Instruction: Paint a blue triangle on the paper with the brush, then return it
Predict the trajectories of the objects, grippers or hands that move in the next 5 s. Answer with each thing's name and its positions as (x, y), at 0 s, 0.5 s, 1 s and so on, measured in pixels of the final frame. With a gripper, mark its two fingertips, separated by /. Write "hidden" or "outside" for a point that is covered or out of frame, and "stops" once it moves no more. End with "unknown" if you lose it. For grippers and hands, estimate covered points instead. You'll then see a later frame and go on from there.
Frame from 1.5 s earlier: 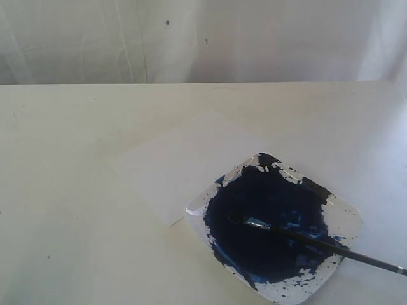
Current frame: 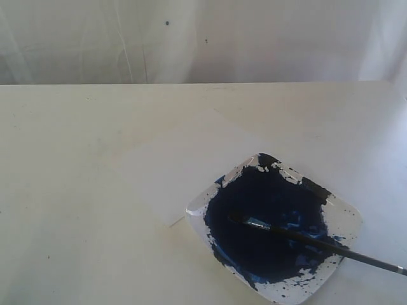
robot's right gripper: outside outside (367, 243)/(367, 243) (368, 211)/(376, 250) (375, 222)/(378, 256) (377, 237)/(379, 272) (380, 236)/(379, 270) (378, 242)/(378, 275) (379, 247)/(379, 277) (379, 251)/(380, 280) (381, 248)/(381, 277)

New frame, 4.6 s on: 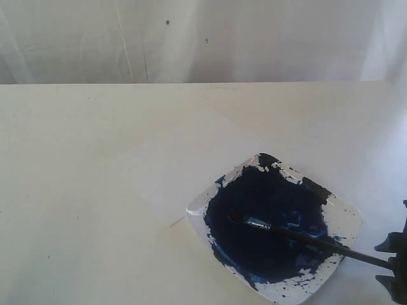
robot's right gripper: (380, 250)/(381, 278) (381, 248)/(381, 277) (368, 244)/(369, 272) (368, 238)/(369, 265) (368, 239)/(369, 267) (368, 244)/(370, 272) (369, 250)/(370, 271) (369, 250)/(370, 267) (370, 250)/(370, 266) (371, 246)/(371, 262) (372, 248)/(372, 257)

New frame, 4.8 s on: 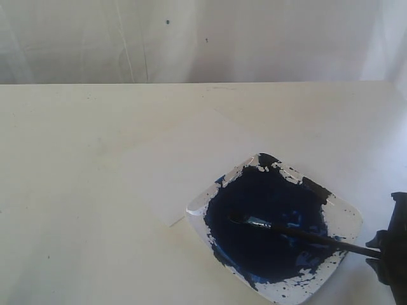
black paintbrush: (348, 247) (346, 248) (324, 178) (302, 108) (278, 127) (287, 119) (291, 120) (294, 124) (297, 116) (300, 101) (300, 98)
robot's right gripper: (371, 246)/(372, 262) (372, 247)/(372, 255) (396, 129)/(399, 136) (319, 56)/(327, 54) (267, 106)/(273, 103) (276, 92)/(283, 88) (283, 98)/(290, 95) (286, 100)/(293, 97) (291, 76)/(298, 72) stops

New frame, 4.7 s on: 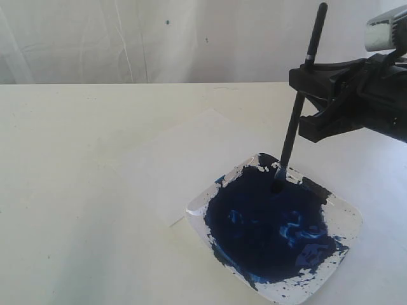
black paintbrush: (300, 98) (299, 98) (299, 99) (296, 96) (292, 90) (290, 83) (289, 79) (271, 80) (237, 81) (204, 83) (190, 89)
robot's left gripper: outside (20, 147)/(23, 148) (132, 159)/(133, 159) (137, 163)/(138, 163) (138, 167)/(139, 168) stops
robot's right gripper: (291, 74)/(299, 70) (291, 74)/(299, 71) (291, 74)/(299, 71) (291, 74)/(299, 71) (287, 70)/(294, 67) (285, 60)/(292, 58) (284, 55)/(291, 52) (289, 38)/(297, 36) (249, 7)/(255, 6) (194, 50)/(199, 48) (188, 65)/(193, 63)

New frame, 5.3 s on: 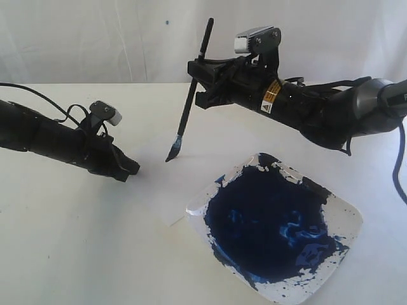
black paintbrush: (191, 90) (211, 81) (229, 58) (191, 72) (178, 84) (182, 90) (191, 90) (198, 88) (221, 83) (226, 81) (223, 78)
robot's right gripper: (189, 65)/(194, 63) (208, 61)/(213, 58) (225, 39)/(230, 37) (163, 52)/(170, 50) (168, 63)/(175, 61) (176, 70)/(182, 68) (185, 69)/(191, 67) (192, 71)/(198, 69) (216, 66)/(222, 65) (220, 66)/(226, 64) (220, 44)/(226, 42)

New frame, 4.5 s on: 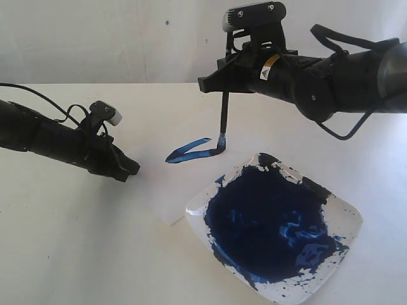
black paintbrush: (226, 81) (223, 78) (220, 74) (219, 76) (222, 78) (226, 76) (230, 77) (234, 78) (237, 79) (237, 79) (233, 79)
robot's right gripper: (220, 66)/(226, 64) (220, 44)/(226, 42) (213, 51)/(219, 49) (214, 59)/(220, 57) (217, 65)/(223, 63) (221, 66)/(227, 64) (225, 66)/(231, 64) (229, 68)/(236, 67) (231, 70)/(238, 68) (232, 70)/(239, 69) (223, 65)/(230, 63)

